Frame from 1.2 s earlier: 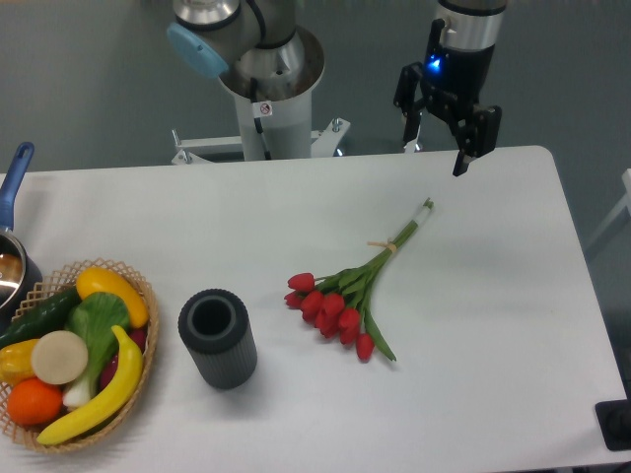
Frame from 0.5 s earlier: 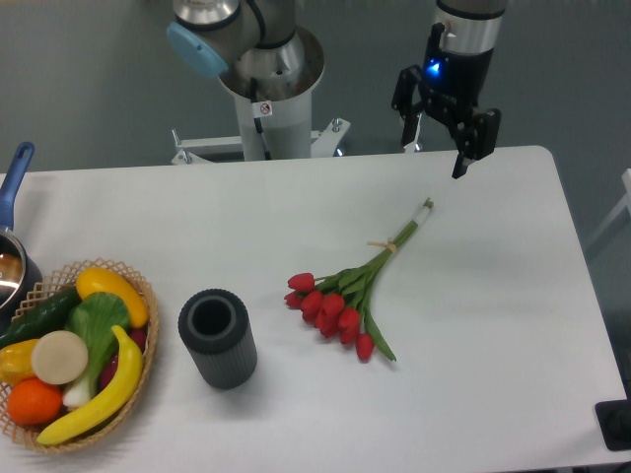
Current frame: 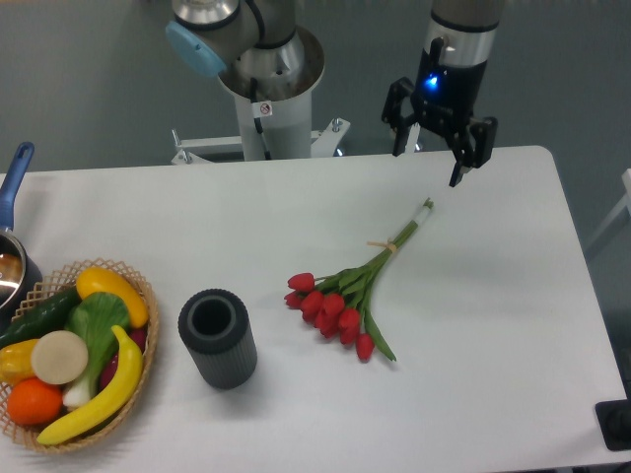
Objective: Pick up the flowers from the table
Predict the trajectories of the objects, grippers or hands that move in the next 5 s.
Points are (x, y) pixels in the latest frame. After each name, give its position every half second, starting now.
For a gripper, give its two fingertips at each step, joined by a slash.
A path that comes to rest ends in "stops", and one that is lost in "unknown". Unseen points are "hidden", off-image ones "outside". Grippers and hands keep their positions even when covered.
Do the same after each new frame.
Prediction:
gripper: (454, 180)/(400, 153) (409, 216)/(358, 186) (388, 257)/(339, 227) (388, 273)/(343, 243) (384, 292)/(342, 264) (377, 290)/(336, 261) (379, 295)/(338, 266) (378, 296)/(338, 267) (377, 296)/(337, 267) (380, 291)/(341, 265) (371, 288)/(346, 271)

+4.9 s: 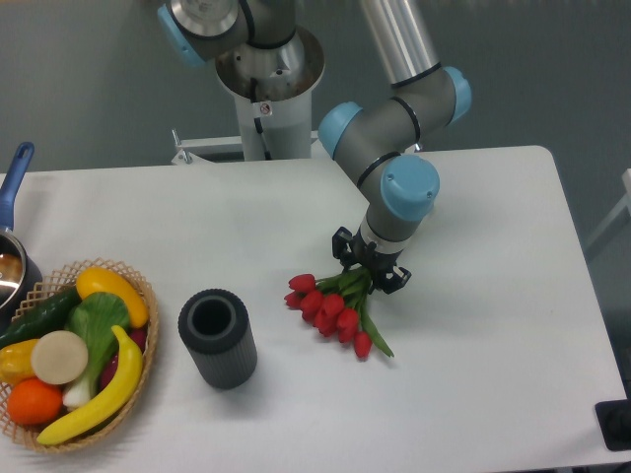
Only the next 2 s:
gripper: (372, 289)/(345, 270) (365, 286)/(350, 275) (368, 285)/(357, 278) (371, 292)/(361, 286) (365, 292)/(353, 284)

